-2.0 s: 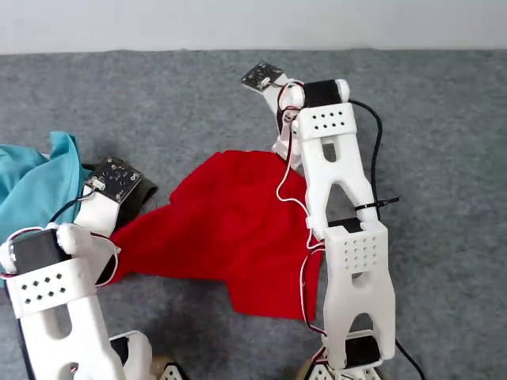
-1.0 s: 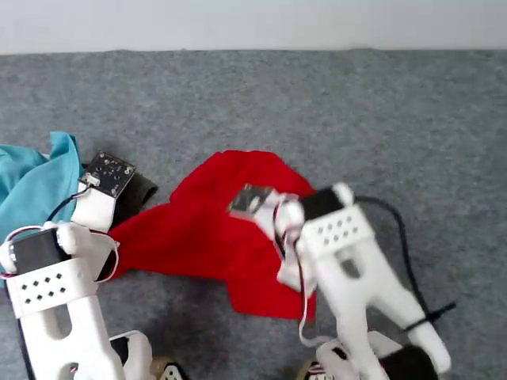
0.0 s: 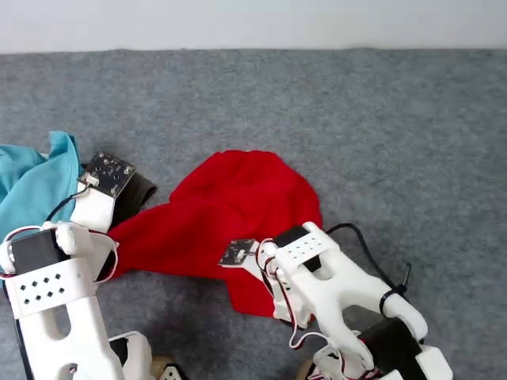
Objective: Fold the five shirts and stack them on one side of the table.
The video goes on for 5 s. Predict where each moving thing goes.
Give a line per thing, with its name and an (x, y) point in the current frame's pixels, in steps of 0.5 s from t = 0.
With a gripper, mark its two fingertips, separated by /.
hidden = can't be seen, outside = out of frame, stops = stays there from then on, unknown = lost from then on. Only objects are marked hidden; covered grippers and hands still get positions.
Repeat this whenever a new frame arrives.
red T-shirt: (233, 233) (232, 232) (231, 232) (221, 221) (221, 234) (224, 234) (224, 234) (224, 235) (224, 233) (232, 217) (244, 193)
left gripper: (97, 268)/(101, 262) (97, 268)/(101, 262) (97, 268)/(101, 262) (109, 278)/(105, 256) (155, 288)/(144, 261) (178, 301)/(166, 274) (191, 312)/(181, 284) (199, 321)/(193, 301) (198, 303)/(195, 295) (173, 249)/(169, 243) (136, 147)/(131, 141)
right gripper: (295, 326)/(295, 303) (294, 316)/(295, 301) (294, 306)/(295, 299) (342, 246)/(346, 240) (365, 232)/(369, 226) (385, 219)/(389, 213) (382, 219)/(387, 213) (380, 219)/(385, 214) (380, 219)/(385, 214) (392, 191)/(397, 186) (434, 117)/(441, 108)

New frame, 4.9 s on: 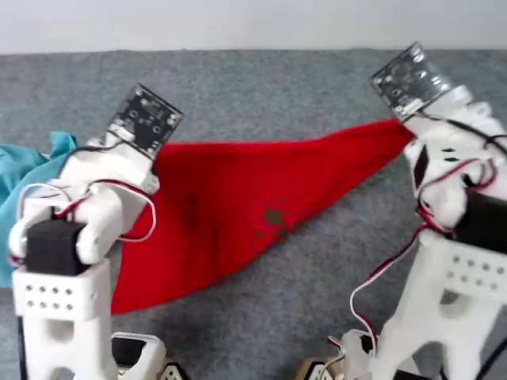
red T-shirt: (234, 207) (285, 139) (303, 168) (295, 193) (285, 202) (284, 203) (277, 196) (273, 189) (272, 215) (273, 229) (274, 234)
left gripper: (143, 161)/(137, 155) (110, 93)/(105, 85) (102, 107)/(94, 95) (83, 136)/(73, 117) (97, 144)/(89, 127) (138, 135)/(132, 124) (158, 117)/(153, 110) (164, 109)/(159, 103) (164, 150)/(160, 144) (166, 192)/(162, 186) (169, 220)/(165, 214)
right gripper: (421, 134)/(427, 127) (486, 49)/(497, 30) (500, 76)/(504, 59) (505, 159)/(505, 142) (487, 168)/(490, 153) (456, 101)/(462, 91) (413, 63)/(420, 54) (388, 57)/(395, 50) (371, 118)/(376, 111) (368, 179)/(373, 173) (372, 228)/(377, 223)

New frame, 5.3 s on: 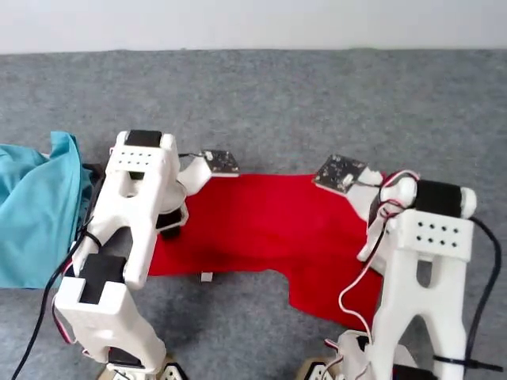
left gripper: (170, 237)/(166, 230) (166, 242)/(162, 232) (170, 243)/(162, 218) (170, 233)/(162, 209) (171, 224)/(162, 200) (171, 222)/(162, 198) (171, 222)/(162, 198) (163, 221)/(154, 198) (148, 221)/(140, 197) (134, 220)/(127, 197) (128, 220)/(121, 196)
right gripper: (374, 258)/(379, 253) (371, 281)/(377, 273) (378, 277)/(387, 259) (373, 275)/(383, 256) (369, 274)/(378, 252) (378, 264)/(386, 247) (368, 265)/(374, 251) (347, 274)/(352, 259) (331, 282)/(335, 266) (315, 290)/(318, 273) (306, 298)/(309, 281)

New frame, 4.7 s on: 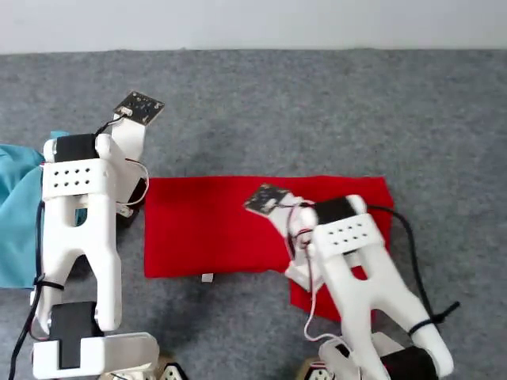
left gripper: (128, 220)/(121, 196) (128, 220)/(121, 196) (128, 220)/(121, 196) (128, 220)/(121, 196) (128, 220)/(121, 196) (132, 219)/(124, 196) (189, 237)/(184, 212) (260, 258)/(257, 233) (304, 296)/(303, 270) (318, 322)/(319, 295) (326, 310)/(326, 302)
right gripper: (308, 294)/(311, 276) (304, 301)/(307, 284) (305, 303)/(308, 287) (308, 300)/(311, 286) (309, 291)/(313, 276) (312, 294)/(316, 276) (360, 296)/(369, 277) (420, 296)/(434, 279) (428, 302)/(443, 286) (433, 305)/(448, 289) (433, 305)/(448, 289)

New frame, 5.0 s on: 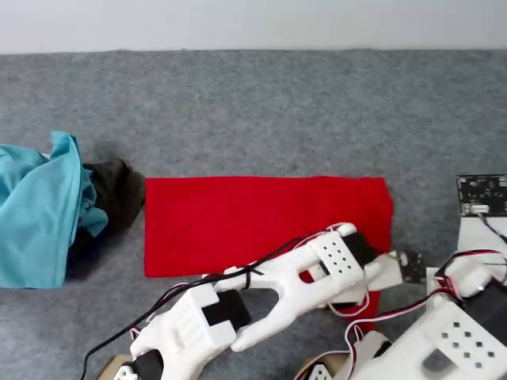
red T-shirt: (276, 237) (271, 229) (268, 225) stops
left gripper: (326, 310)/(326, 302) (329, 268)/(328, 261) (320, 242)/(318, 235) (302, 224)/(300, 217) (294, 211)/(291, 204) (312, 221)/(309, 212) (315, 229)/(311, 212) (298, 237)/(293, 219) (293, 220)/(287, 200) (191, 198)/(183, 176) (98, 210)/(93, 186)
right gripper: (433, 305)/(448, 289) (433, 305)/(448, 289) (433, 305)/(448, 289) (432, 305)/(447, 290) (429, 308)/(444, 292) (429, 308)/(444, 292) (429, 308)/(444, 292) (429, 308)/(444, 292) (411, 289)/(425, 273) (373, 252)/(385, 234) (358, 246)/(367, 229)

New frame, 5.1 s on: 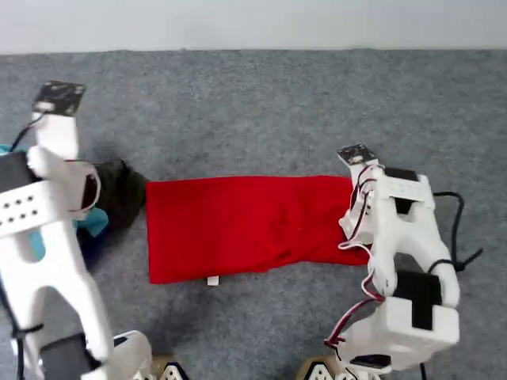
red T-shirt: (265, 224) (265, 224) (265, 224) (265, 224) (265, 225) (264, 226) (263, 226) (270, 224) (293, 225) (310, 222) (320, 219)
left gripper: (81, 215)/(78, 190) (31, 231)/(32, 207) (20, 236)/(22, 211) (20, 237)/(22, 212) (24, 240)/(26, 215) (31, 245)/(32, 221) (31, 245)/(32, 221) (32, 243)/(34, 219) (38, 234)/(39, 209) (48, 230)/(49, 206) (50, 230)/(51, 205)
right gripper: (356, 247)/(365, 230) (304, 227)/(311, 206) (204, 234)/(205, 208) (167, 247)/(166, 218) (153, 250)/(151, 227) (155, 248)/(153, 234) (164, 237)/(163, 230) (184, 225)/(183, 218) (233, 223)/(233, 216) (284, 214)/(286, 206) (320, 207)/(322, 200)

